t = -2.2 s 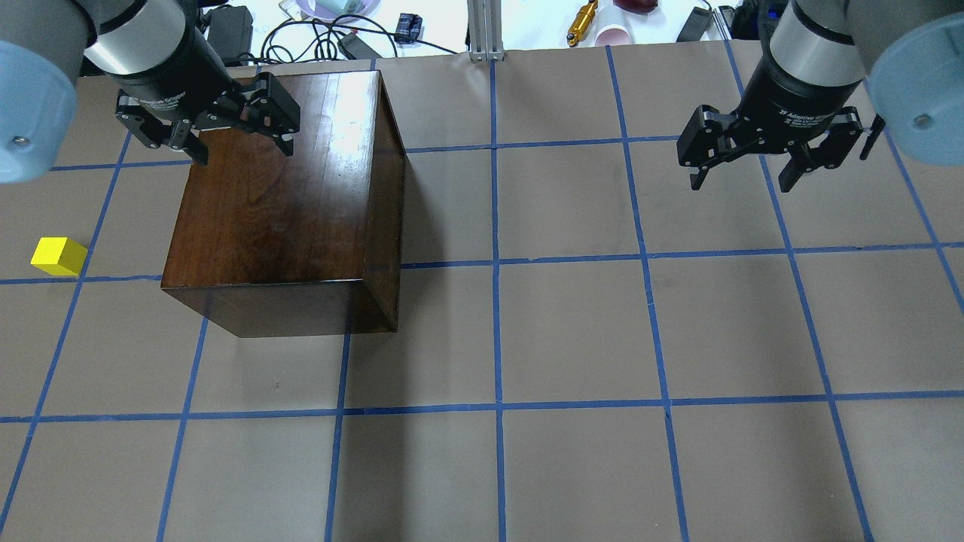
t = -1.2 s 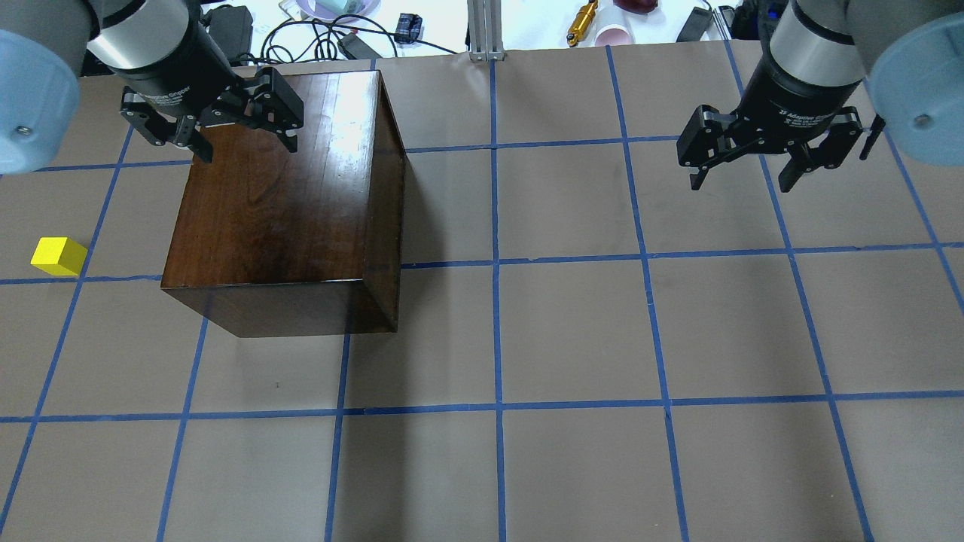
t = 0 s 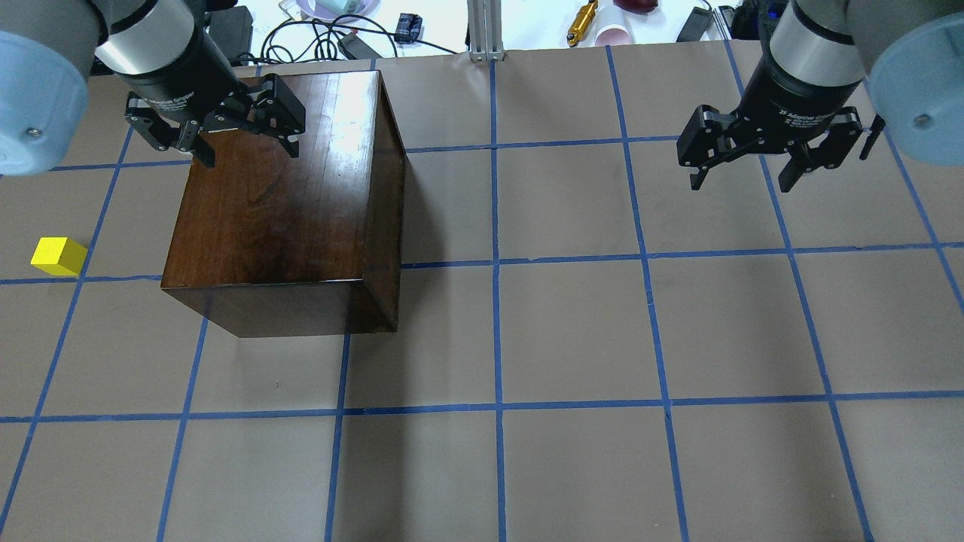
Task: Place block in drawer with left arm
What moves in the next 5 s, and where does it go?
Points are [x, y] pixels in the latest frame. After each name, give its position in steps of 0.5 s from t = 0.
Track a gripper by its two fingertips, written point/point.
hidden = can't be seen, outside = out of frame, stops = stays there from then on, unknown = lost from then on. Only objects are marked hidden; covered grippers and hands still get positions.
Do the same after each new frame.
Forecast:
robot's left gripper: [218, 160]/[294, 150] [216, 158]/[293, 148] [215, 157]/[291, 147] [198, 157]/[273, 147] [143, 165]/[217, 154] [96, 183]/[164, 176] [80, 193]/[141, 188] [93, 199]/[145, 191] [120, 203]/[162, 189] [146, 207]/[182, 193] [156, 213]/[191, 198]

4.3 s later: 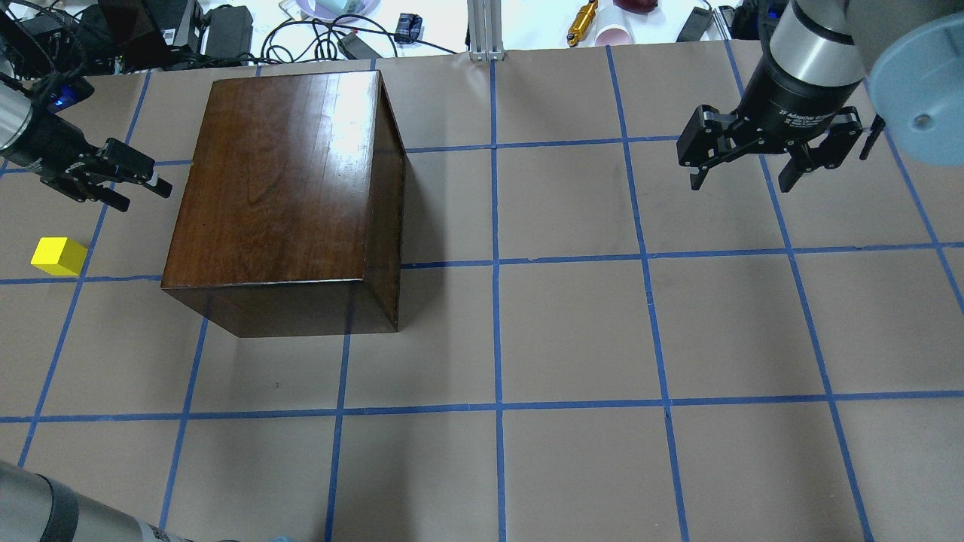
wooden drawer with handle: hidden hidden hidden hidden hidden [212, 193] [205, 195] [194, 199] [188, 200] [183, 202] [175, 203]
robot's left gripper: [133, 206]/[172, 193] [154, 211]/[189, 196] [159, 215]/[194, 200] [165, 220]/[200, 206] [168, 219]/[197, 207] [162, 216]/[192, 204] [154, 219]/[185, 209] [136, 224]/[169, 214] [129, 224]/[162, 214] [124, 225]/[157, 215] [113, 228]/[148, 218]

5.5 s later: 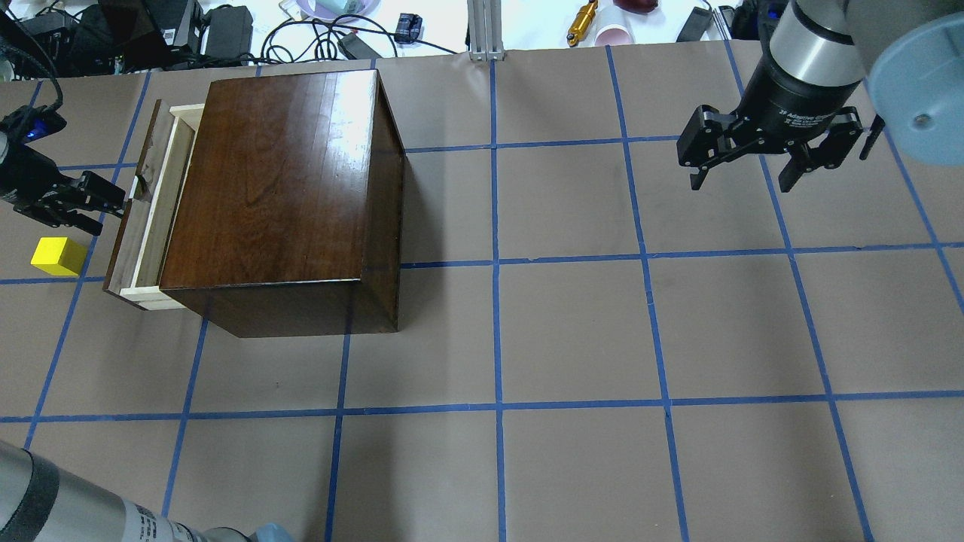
robot's left gripper: [103, 231]/[138, 221] [95, 233]/[131, 224] [87, 233]/[124, 226] [80, 230]/[119, 224] [78, 230]/[117, 222] [40, 215]/[87, 209] outside/[38, 218] outside/[33, 223] [1, 230]/[47, 230] [19, 239]/[63, 240] [34, 250]/[76, 250]

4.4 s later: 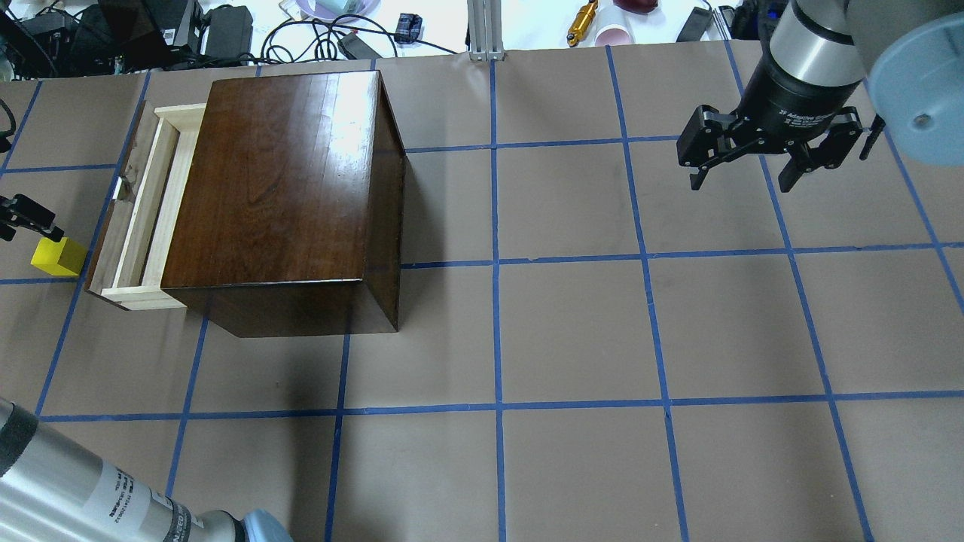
yellow block: [59, 256] [59, 256] [59, 256] [59, 256] [52, 254] [44, 251] [23, 244] [4, 231] [10, 215] [65, 191] [118, 171]
robot's left gripper: [15, 237]/[60, 238] [32, 248]/[74, 248] [35, 254]/[77, 254] [40, 255]/[78, 256] [49, 258]/[75, 258] [45, 256]/[70, 256] [8, 245]/[36, 246] outside/[4, 233] outside/[19, 215] [42, 186]/[75, 187] [106, 172]/[139, 170]

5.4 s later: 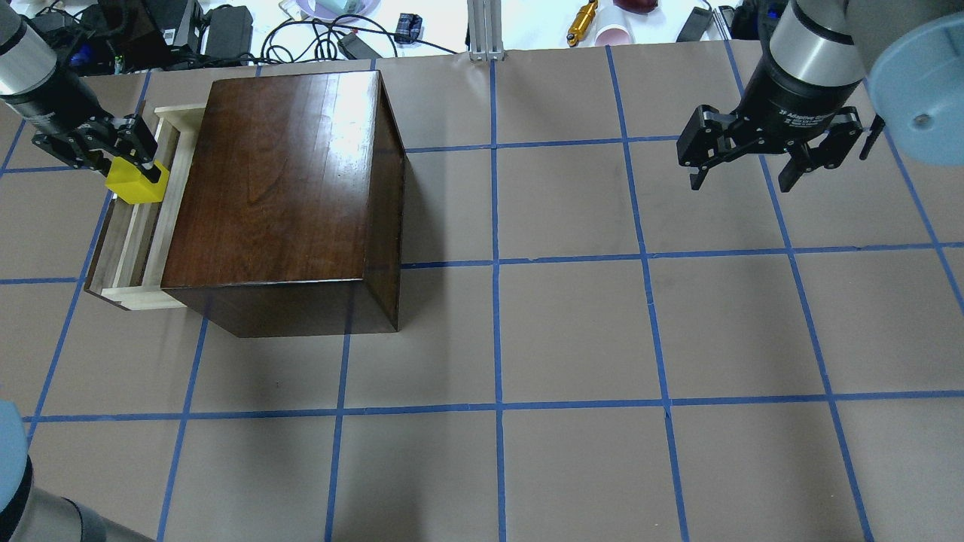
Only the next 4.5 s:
yellow block: [137, 179] [148, 194] [159, 208] stops
robot's left gripper: [126, 182]/[158, 179] [140, 198]/[172, 193] [154, 212]/[185, 207] [159, 215]/[189, 211] [146, 207]/[187, 201] [122, 195]/[176, 187] [76, 169]/[141, 159] [122, 143]/[197, 136] [188, 145]/[266, 140] [208, 136]/[286, 132]

